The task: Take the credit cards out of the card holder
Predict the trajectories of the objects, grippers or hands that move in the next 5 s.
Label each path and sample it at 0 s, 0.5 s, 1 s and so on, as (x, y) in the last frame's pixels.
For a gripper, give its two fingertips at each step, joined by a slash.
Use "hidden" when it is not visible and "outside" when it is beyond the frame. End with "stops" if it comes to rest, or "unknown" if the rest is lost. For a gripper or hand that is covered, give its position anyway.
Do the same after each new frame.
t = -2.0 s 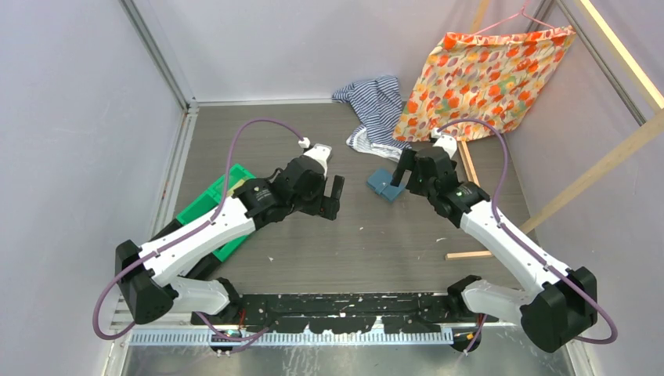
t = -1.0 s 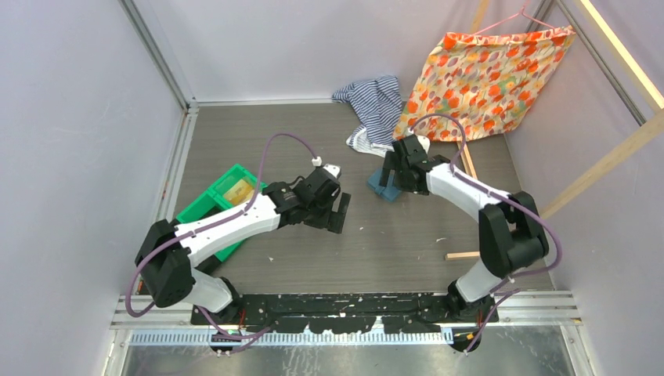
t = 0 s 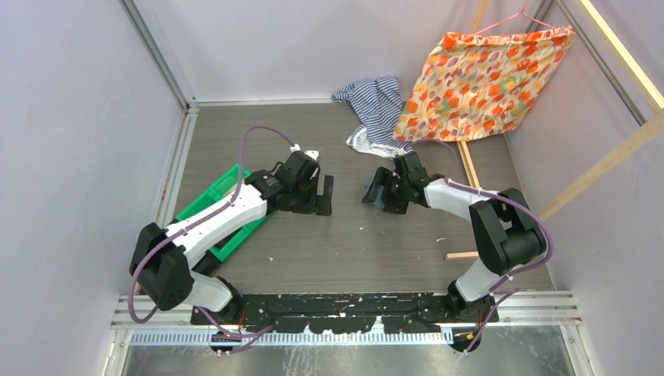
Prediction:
blue card holder: (380, 188) (378, 188) (377, 187) (372, 186) (368, 207) (366, 213) (367, 214) (368, 215) (370, 219) stops
robot's left gripper: (302, 208)/(331, 211) (307, 210)/(335, 213) (307, 209)/(335, 212) (310, 203)/(337, 205) (335, 205)/(356, 206) (357, 208)/(372, 211) (357, 211)/(368, 213) (366, 210)/(366, 210) (348, 209)/(349, 209) (356, 214)/(371, 218) (361, 217)/(373, 220)
robot's right gripper: (364, 200)/(384, 209) (372, 193)/(389, 205) (378, 187)/(387, 194) (379, 189)/(379, 190) (377, 207)/(377, 207) (374, 212)/(374, 212) (375, 214)/(375, 214) (376, 214)/(376, 214) (378, 218)/(378, 218) stops

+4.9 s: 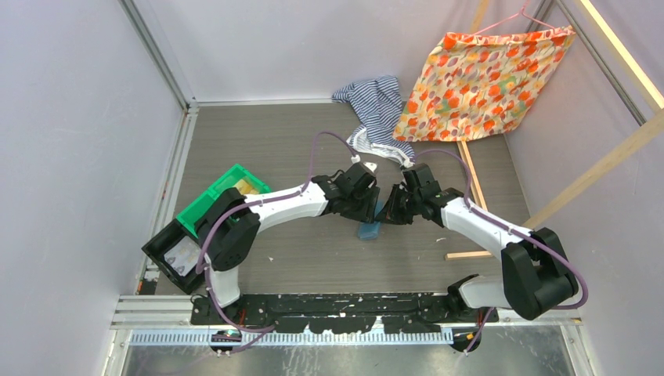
blue card holder: (371, 220) (371, 220) (371, 220) (377, 224) (379, 225) (379, 225) (379, 225) (383, 225) (387, 225) stops
robot's left gripper: (361, 217)/(373, 220) (363, 216)/(369, 217) (364, 215)/(365, 215) (343, 218)/(343, 218) (340, 220)/(341, 220) (339, 213)/(340, 213) (336, 210)/(337, 210) (337, 216)/(346, 215) (344, 218)/(363, 217) (366, 212)/(384, 215) (372, 218)/(373, 218)
robot's right gripper: (378, 220)/(378, 220) (377, 219)/(378, 220) (378, 219)/(378, 219) (379, 220)/(392, 223) (383, 211)/(392, 212) (372, 224)/(378, 224) (359, 219)/(365, 219) (367, 218)/(378, 216) (374, 205)/(388, 205) (406, 206)/(421, 209) (409, 206)/(425, 210)

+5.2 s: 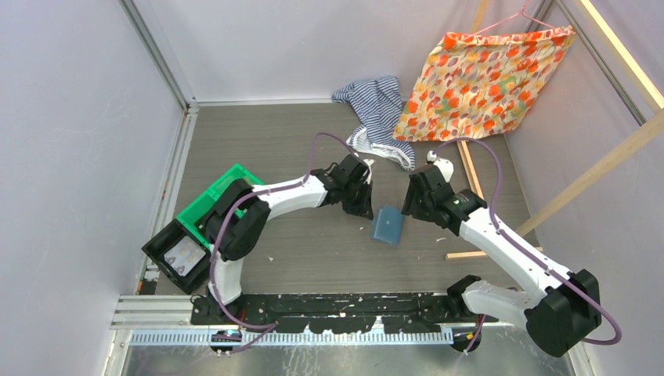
blue card holder: (388, 225) (358, 221) (353, 225) (344, 227) (338, 228) (339, 228) (340, 226) (339, 226) (346, 228) stops
robot's left gripper: (371, 217)/(372, 217) (355, 210)/(356, 210) (334, 214)/(334, 214) (308, 226)/(309, 226) (302, 230)/(303, 230) (308, 229)/(309, 229) (314, 223)/(315, 223) (312, 222)/(313, 222) (317, 222)/(318, 222) (303, 201)/(308, 201) (329, 216)/(334, 215)
robot's right gripper: (406, 208)/(422, 212) (386, 206)/(403, 211) (376, 213)/(387, 216) (370, 223)/(377, 225) (361, 227)/(367, 228) (356, 229)/(361, 229) (350, 228)/(356, 229) (344, 225)/(348, 225) (336, 220)/(341, 220) (336, 221)/(341, 222) (348, 218)/(353, 219)

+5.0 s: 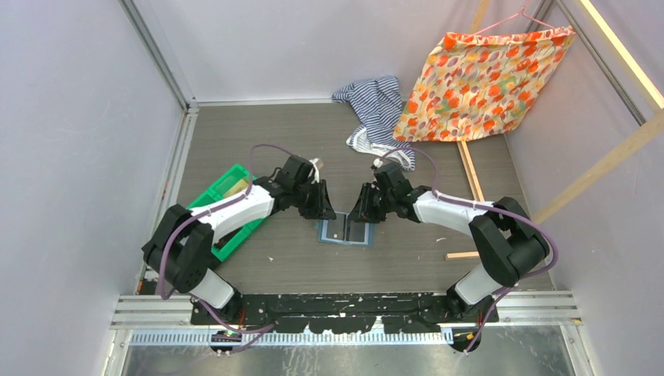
robot's left gripper: (329, 217)/(335, 216) (332, 225)/(338, 224) (327, 226)/(336, 224) (327, 227)/(336, 225) (334, 228)/(338, 227) (339, 228)/(339, 228) (334, 225)/(334, 225) stops

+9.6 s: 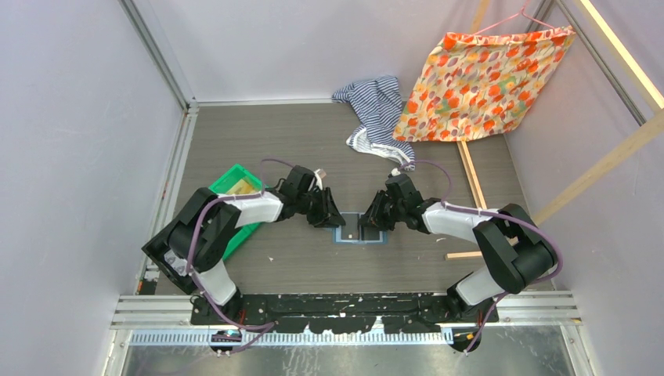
robot's left gripper: (339, 225)/(345, 223) (344, 226)/(349, 224) stops
robot's right gripper: (360, 221)/(364, 224) (360, 221)/(365, 224) (363, 220)/(367, 222) (366, 220)/(371, 223) (367, 221)/(371, 223) (369, 222)/(370, 223) (370, 223)/(370, 223) (369, 223)/(369, 223) (373, 223)/(373, 223) (375, 226)/(375, 226) (368, 217)/(373, 226)

